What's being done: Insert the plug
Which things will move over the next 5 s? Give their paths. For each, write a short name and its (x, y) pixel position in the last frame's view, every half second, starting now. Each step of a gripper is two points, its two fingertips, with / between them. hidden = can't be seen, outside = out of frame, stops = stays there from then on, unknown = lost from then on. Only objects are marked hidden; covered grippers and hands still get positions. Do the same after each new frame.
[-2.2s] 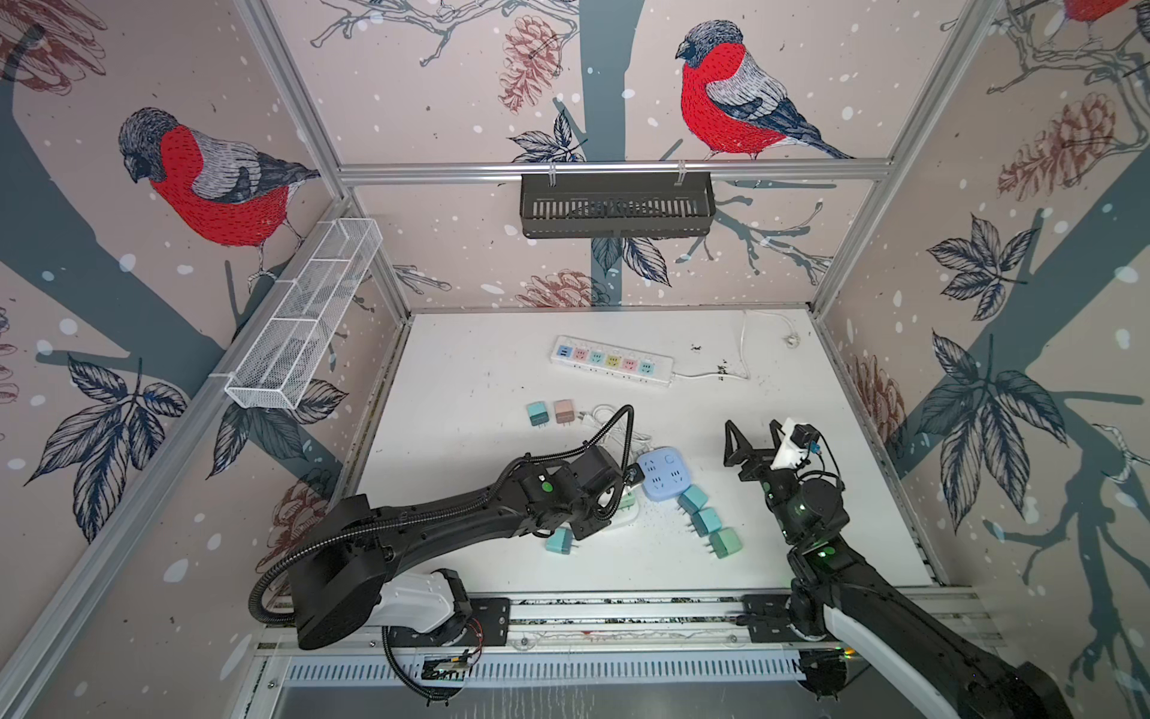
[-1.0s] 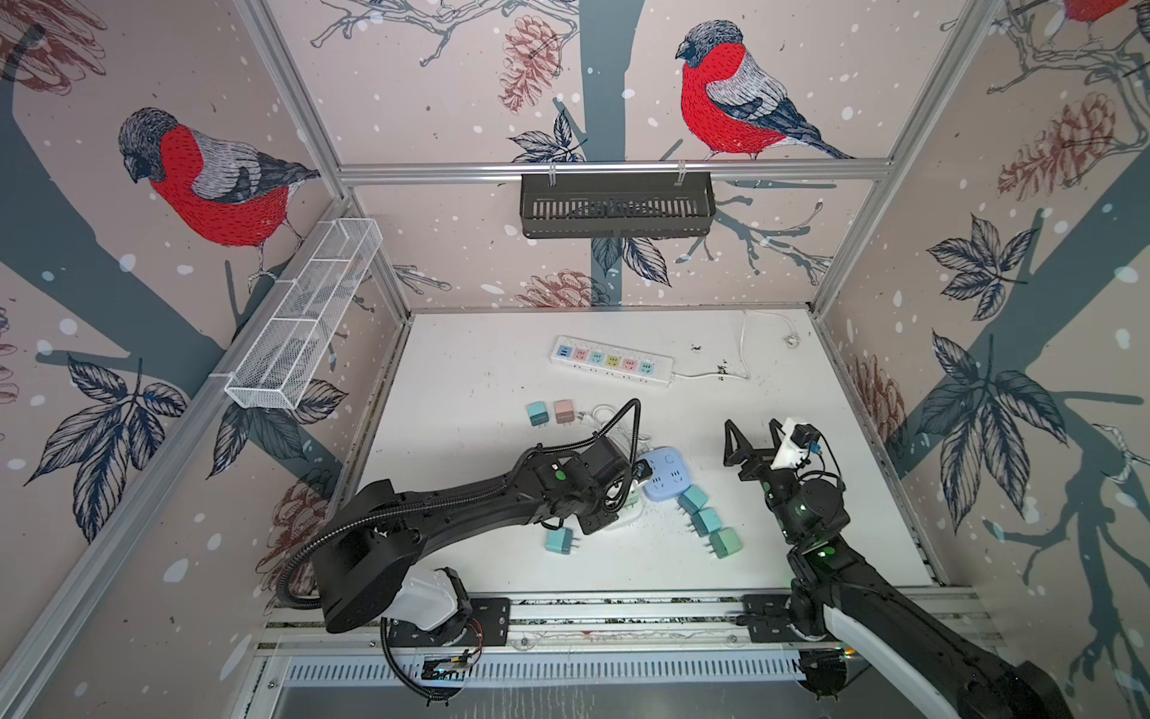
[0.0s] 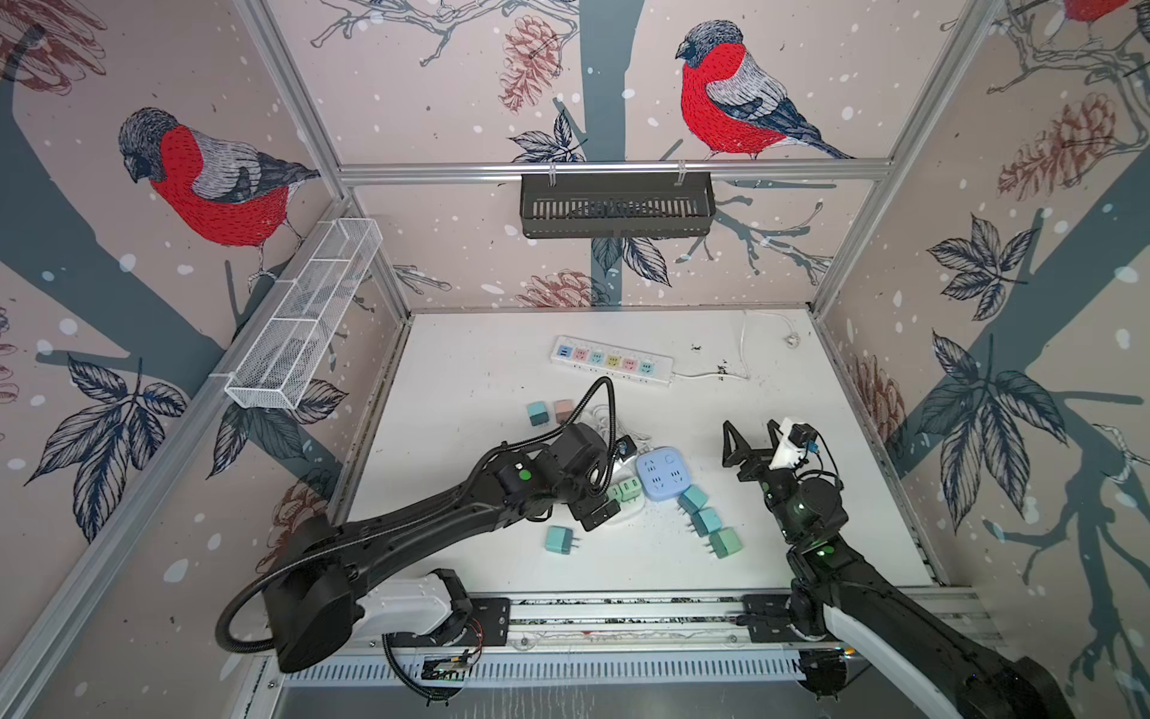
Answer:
white square power socket: (616, 494) (616, 494) (616, 494) (616, 494) (616, 494) (615, 494) (601, 487) (571, 473) (548, 462) stops
robot's left gripper: (591, 459)/(617, 505) (521, 448)/(566, 471) (487, 452)/(535, 457) (488, 450)/(534, 456) (485, 462)/(529, 458) stops
robot's right gripper: (726, 423)/(768, 422) (713, 434)/(742, 428) (666, 487)/(690, 472) (649, 522)/(673, 502) (633, 535)/(655, 513) (631, 524)/(651, 503) (607, 515)/(628, 493) (575, 504)/(597, 479) (548, 496)/(568, 469) (610, 478)/(636, 459) (650, 432)/(682, 428)

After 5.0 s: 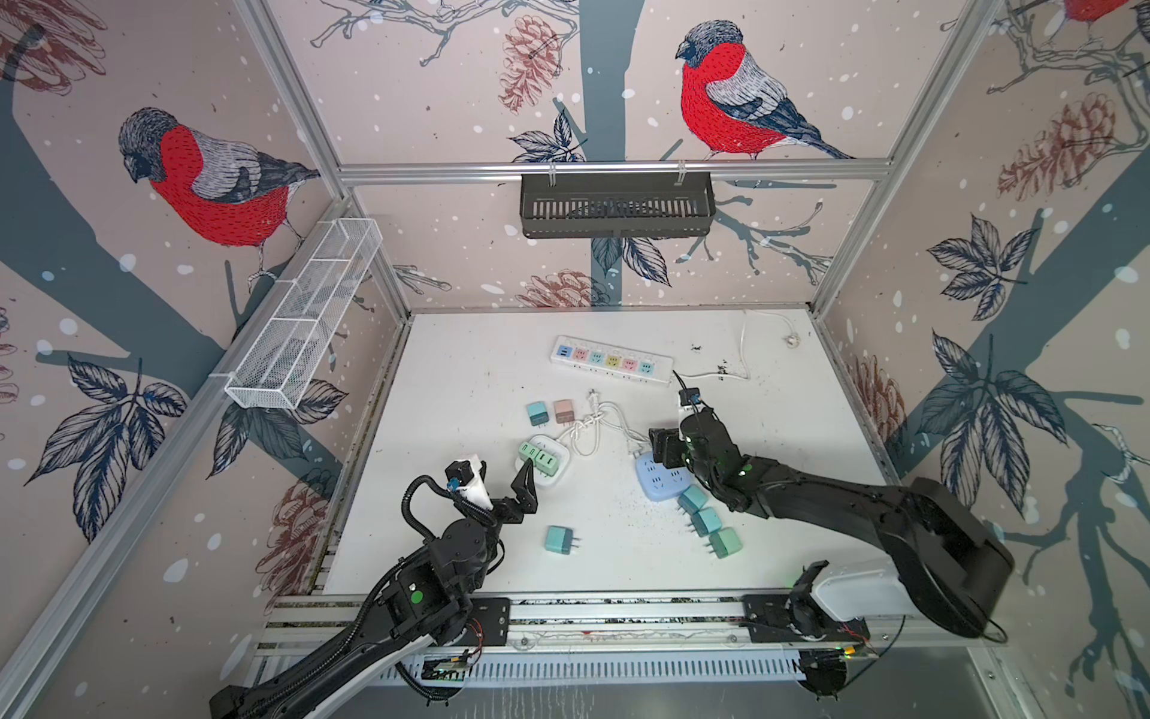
blue square power socket: (663, 473) (656, 481) (634, 514) (634, 528) stops
robot's right gripper: (650, 432)/(682, 428) (634, 452)/(662, 447) (615, 484)/(642, 477) (622, 497)/(652, 489) (667, 481)/(702, 481) (679, 498)/(711, 500) (660, 494)/(691, 492) (674, 499)/(706, 497) (670, 502)/(702, 499) (657, 497)/(687, 493) (657, 505)/(684, 499)

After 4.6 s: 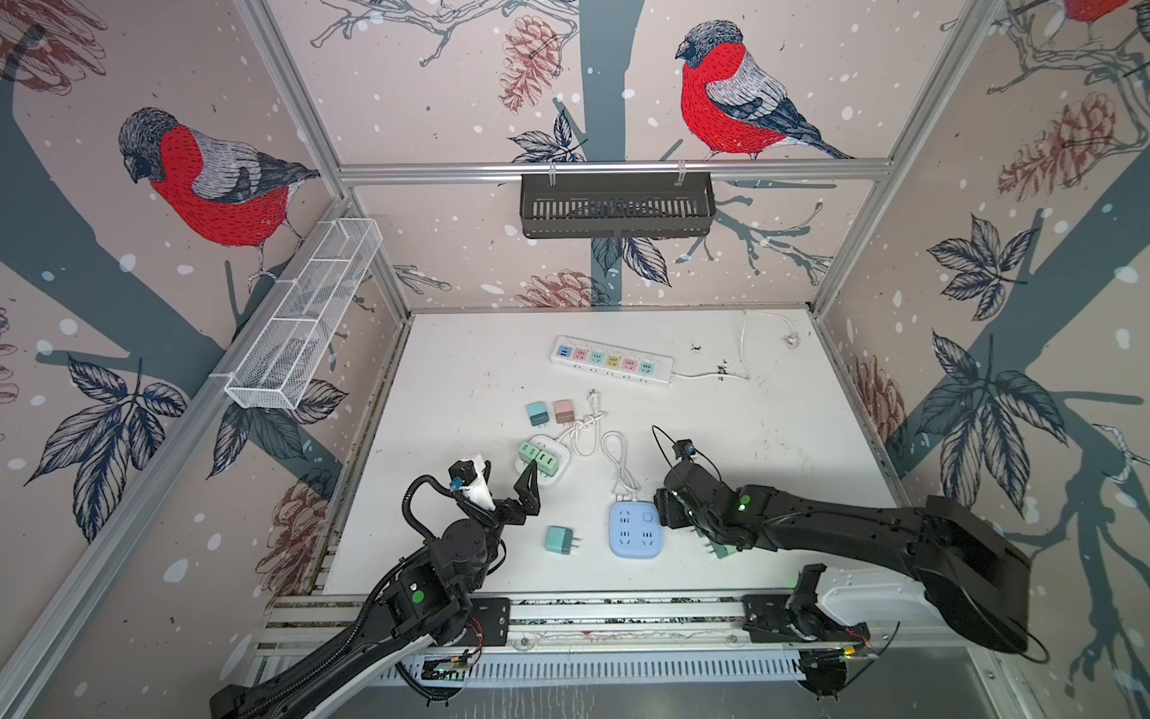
teal plug: hidden hidden hidden (692, 462) (688, 455) (678, 452) (665, 461) (654, 470) (648, 476) stops
robot's left gripper: (490, 462)/(534, 462) (490, 462)/(534, 462) (485, 462)/(530, 460) (475, 462)/(519, 454) (512, 450)/(553, 462) (563, 440)/(600, 470) (597, 446)/(627, 483) (618, 456)/(641, 490) (630, 461)/(651, 491) (640, 467)/(654, 488) (645, 472)/(653, 484)
robot's right gripper: (655, 499)/(685, 494) (657, 505)/(682, 499) (663, 501)/(682, 497) (674, 474)/(694, 472) (677, 457)/(697, 451) (668, 455)/(687, 442) (651, 469)/(666, 450) (645, 479)/(658, 458) (640, 484)/(651, 463) (636, 488)/(647, 467) (632, 494)/(652, 456)

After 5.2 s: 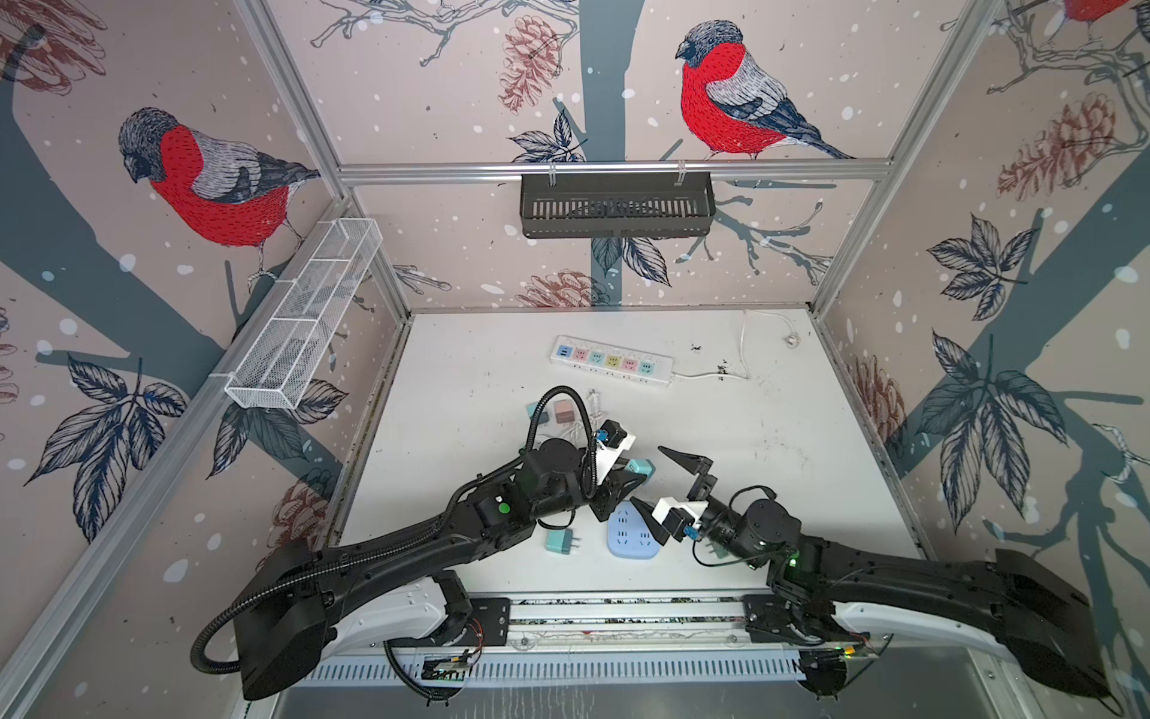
teal plug: (638, 469) (598, 471) (613, 484) (630, 487) (636, 502) hidden hidden hidden hidden hidden hidden
robot's left gripper: (637, 465)/(645, 477) (595, 465)/(604, 478) (608, 476)/(613, 491) (628, 477)/(633, 493) (636, 502)/(640, 518) (641, 522)/(644, 538) stops
robot's right gripper: (632, 498)/(659, 449) (667, 479)/(707, 439) (738, 419)/(787, 408) (765, 407)/(806, 410) (762, 408)/(803, 413) (752, 410)/(793, 415) stops

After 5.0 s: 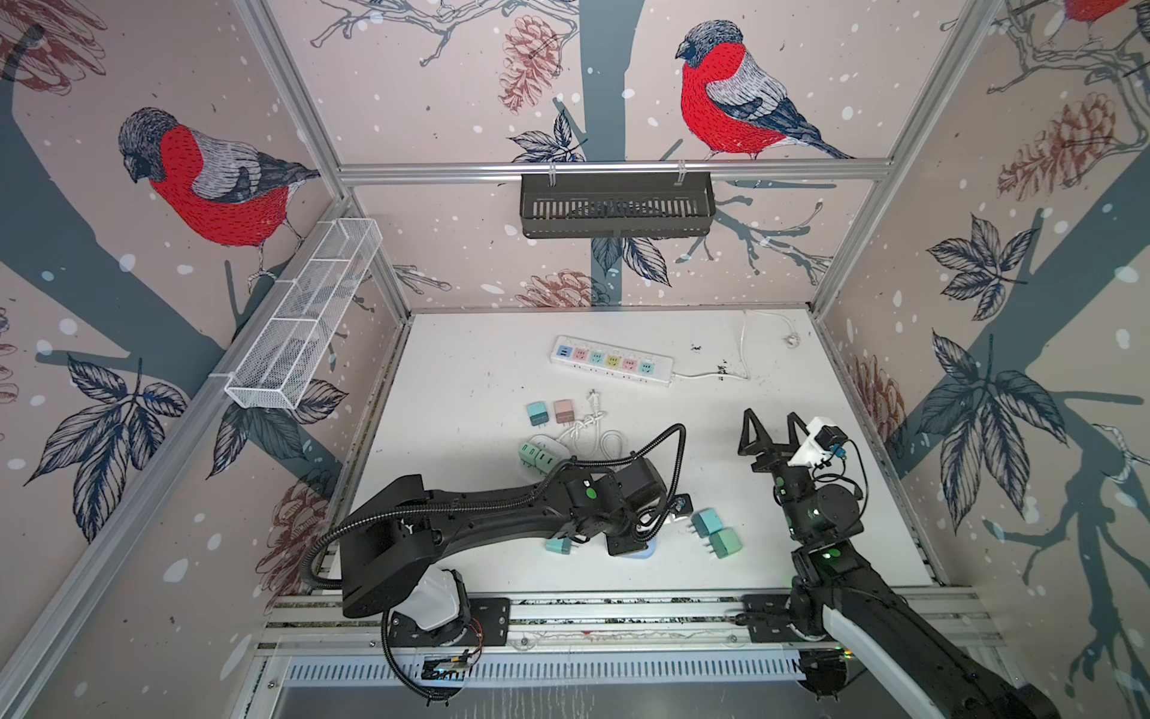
robot's left gripper: (642, 522)/(645, 537) (644, 523)/(646, 538) (649, 522)/(652, 538) (648, 523)/(650, 538) (639, 486)/(651, 541) (530, 448)/(575, 475) (487, 443)/(537, 454) stops
robot's right gripper: (748, 411)/(789, 414) (748, 411)/(789, 415) (748, 411)/(789, 414) (750, 410)/(792, 415) (753, 413)/(793, 433) (736, 410)/(765, 424) (686, 436)/(712, 442) (692, 502)/(720, 505) (709, 523)/(739, 525) (711, 541)/(740, 544) (692, 537)/(720, 540)

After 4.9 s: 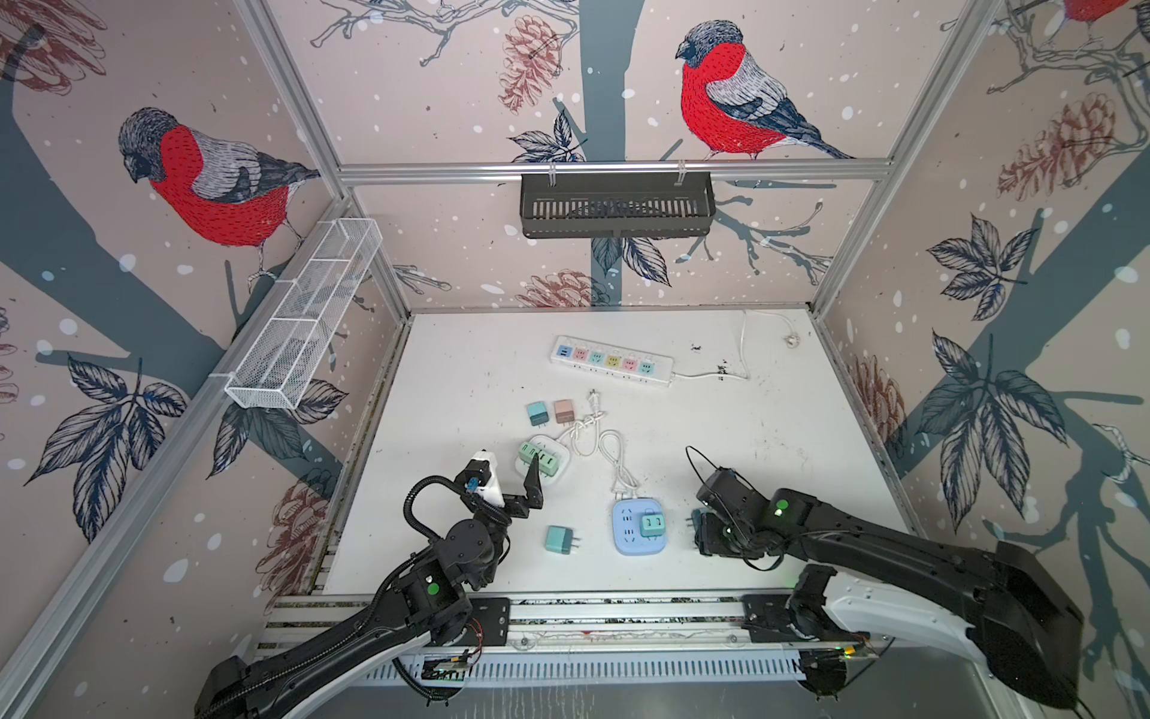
teal plug: (703, 519) hidden hidden (692, 498) (680, 484) (670, 477) stops
green plug: hidden (704, 530) hidden (699, 516) (693, 499) (688, 490) hidden hidden hidden hidden (703, 439)
robot's left gripper: (486, 452)/(536, 455) (487, 452)/(537, 456) (489, 453)/(539, 458) (489, 453)/(539, 458) (490, 453)/(539, 458) (491, 453)/(541, 459) (491, 454)/(541, 460) (492, 454)/(541, 460) (489, 455)/(539, 458) (494, 449)/(544, 454) (535, 436)/(573, 451)
robot's right gripper: (696, 540)/(725, 543) (679, 519)/(707, 520) (682, 535)/(720, 533) (707, 538)/(737, 538) (709, 513)/(736, 516) (698, 475)/(725, 478) (677, 490)/(707, 491) (679, 496)/(706, 496) (681, 489)/(701, 489) (695, 473)/(715, 476) (689, 438)/(711, 436)

